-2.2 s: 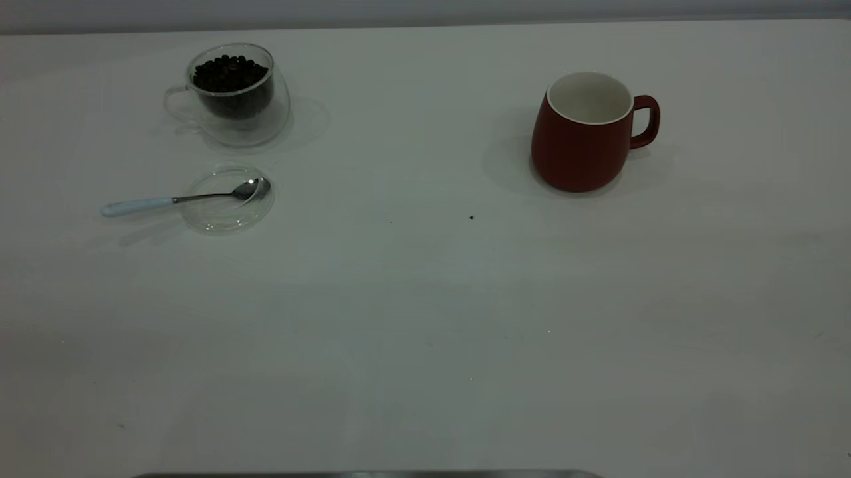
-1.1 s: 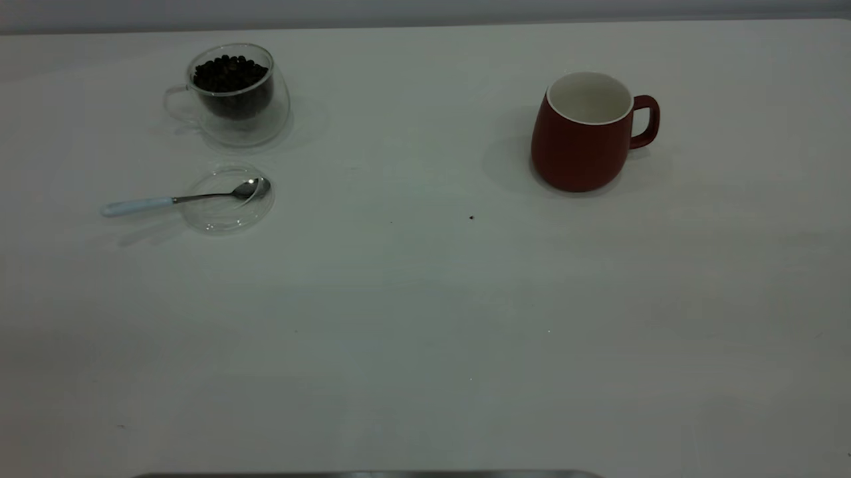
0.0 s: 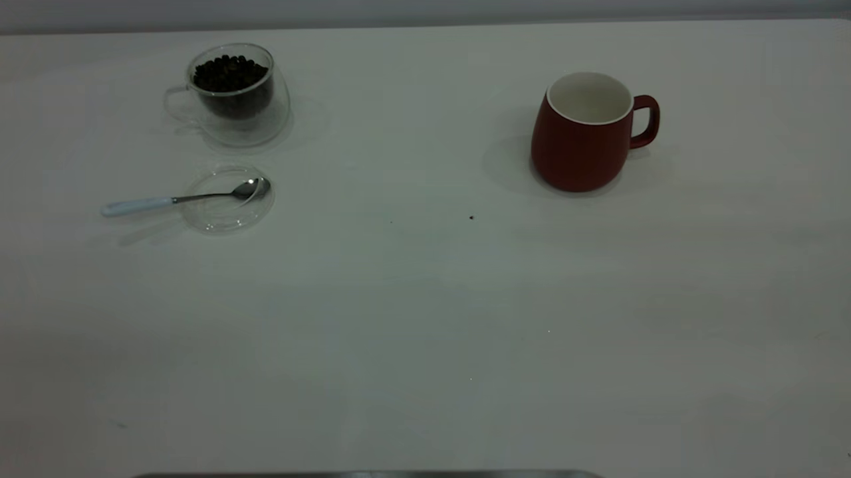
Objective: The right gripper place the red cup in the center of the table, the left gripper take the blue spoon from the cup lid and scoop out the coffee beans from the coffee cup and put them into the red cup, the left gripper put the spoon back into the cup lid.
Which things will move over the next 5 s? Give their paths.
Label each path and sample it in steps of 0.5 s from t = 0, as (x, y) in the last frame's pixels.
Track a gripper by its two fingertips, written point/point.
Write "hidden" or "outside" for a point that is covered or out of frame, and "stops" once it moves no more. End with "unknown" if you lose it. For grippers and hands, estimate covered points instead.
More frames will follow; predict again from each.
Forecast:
red cup: (588, 131) (588, 131) (588, 131) (588, 131) (588, 131) (588, 131) (587, 132) (574, 140) (532, 160) (491, 158) (458, 146)
robot's right gripper: outside outside (766, 14)/(819, 3) outside (618, 16)/(658, 7) (591, 43)/(628, 42) (578, 92)/(611, 87) (554, 121)/(585, 115) (501, 135)/(533, 126) (450, 139)/(481, 125) (416, 116)/(447, 102)

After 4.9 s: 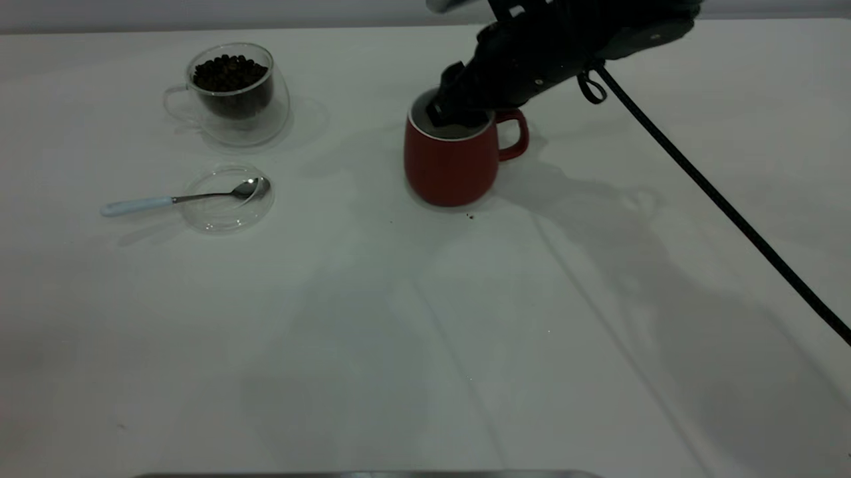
red cup: (459, 146) (454, 146) (437, 146) stops
robot's right gripper: (418, 120)/(449, 105) (412, 120)/(443, 105) (391, 106)/(422, 91) (400, 90)/(431, 74) (410, 90)/(436, 73) outside outside outside outside stops

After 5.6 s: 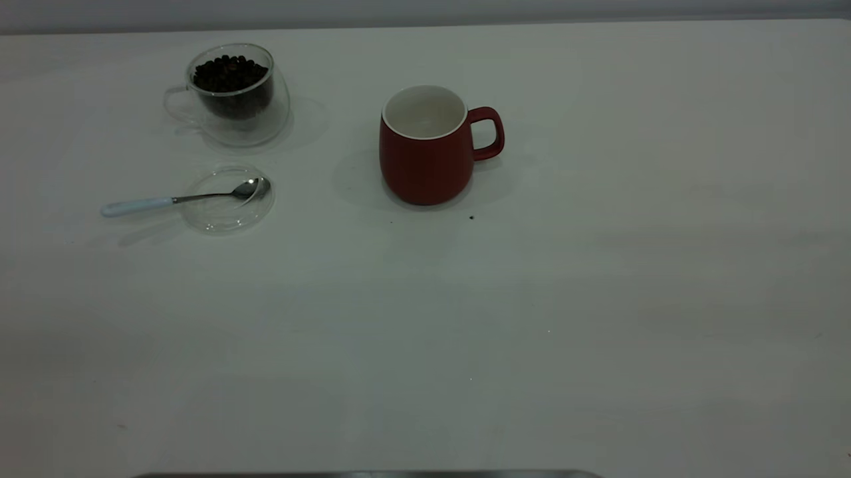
robot's left gripper: outside outside outside outside outside outside outside (26, 193)/(66, 165) (57, 201)/(93, 170) (75, 228)/(108, 200) (99, 229)/(129, 198)

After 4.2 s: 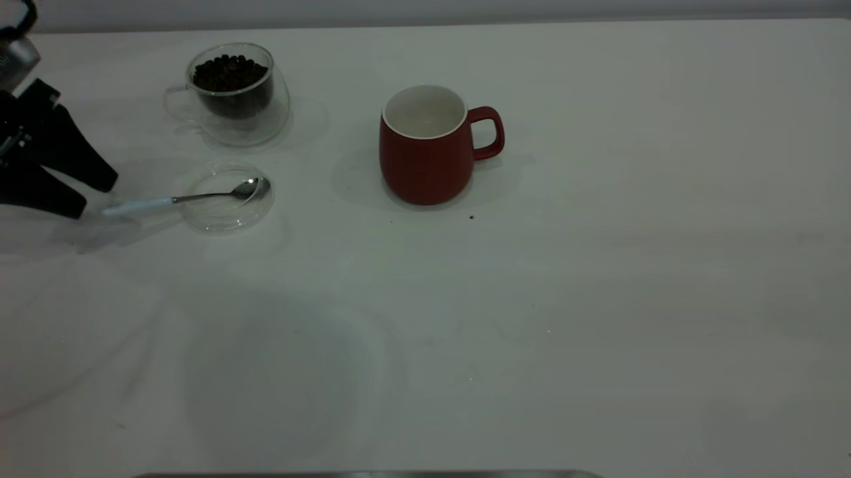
blue-handled spoon: (187, 198) (187, 198) (187, 198) (187, 198) (187, 198) (189, 197) (190, 196) (193, 188) (170, 167) (160, 63) (165, 39)
robot's left gripper: (69, 213)/(102, 185) (85, 242)/(118, 212) (102, 225)/(131, 194) (119, 218)/(147, 186) (119, 222)/(147, 190) (118, 226)/(145, 195) (124, 221)/(140, 202) (133, 213)/(139, 204) (102, 202)/(108, 194) (111, 84)/(115, 74) (109, 61)/(113, 51)

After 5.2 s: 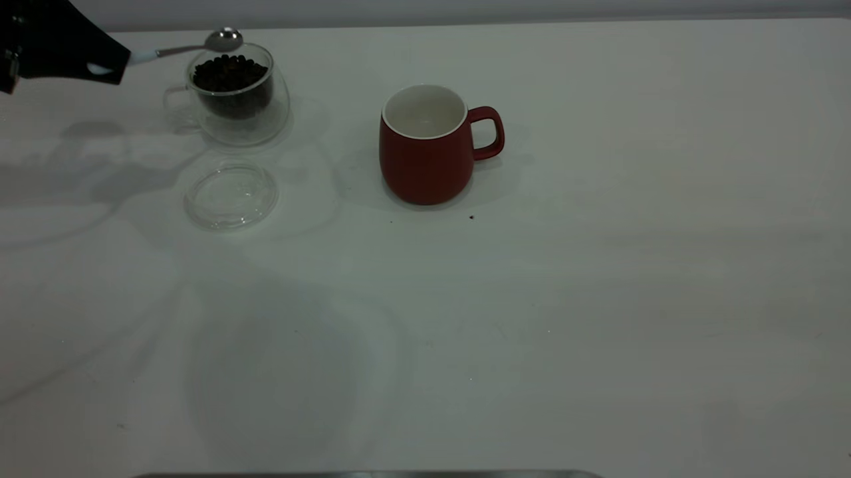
blue-handled spoon: (168, 53) (169, 73) (176, 84) (186, 87) (182, 89) (176, 92) (182, 86) stops
robot's left gripper: (114, 74)/(117, 65) (115, 94)/(120, 86) (141, 107)/(146, 99) (142, 108)/(147, 100) (130, 108)/(135, 100) (126, 114)/(129, 104) (135, 109)/(138, 99) (140, 121)/(143, 111) (143, 114)/(145, 104) stops

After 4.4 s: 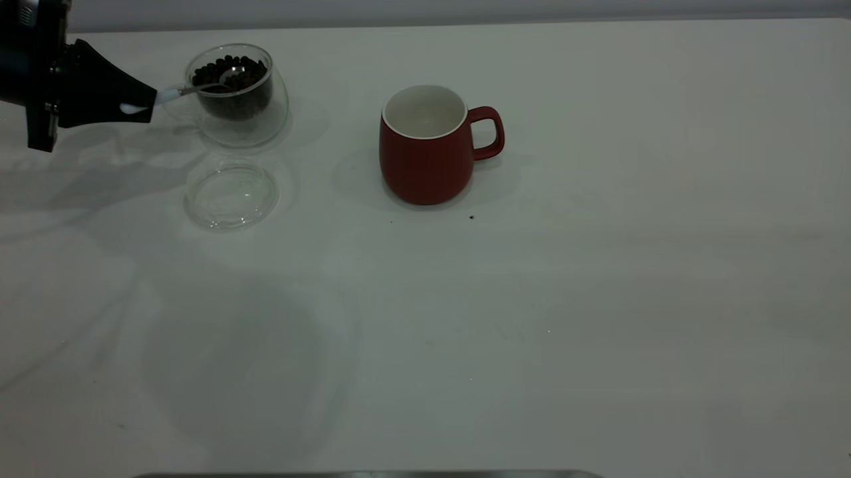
blue-handled spoon: (187, 90) (187, 85) (187, 80) (190, 72) (196, 60) (194, 48) (187, 37) (183, 32) (200, 51) (277, 57) (349, 68)
dark coffee bean: (239, 81) (238, 76) (237, 72) (239, 64) (245, 52) (244, 41) (240, 31) (239, 27) (261, 81) (346, 306) (373, 424)
robot's left gripper: (143, 114)/(145, 104) (144, 109)/(146, 98) (142, 102)/(144, 92) (162, 100)/(164, 89) (157, 90)/(160, 79) (151, 82)/(155, 71) (151, 81)/(154, 70) (134, 51)/(138, 39) (146, 76)/(150, 64) (228, 81)/(233, 69) (301, 93)/(306, 82)

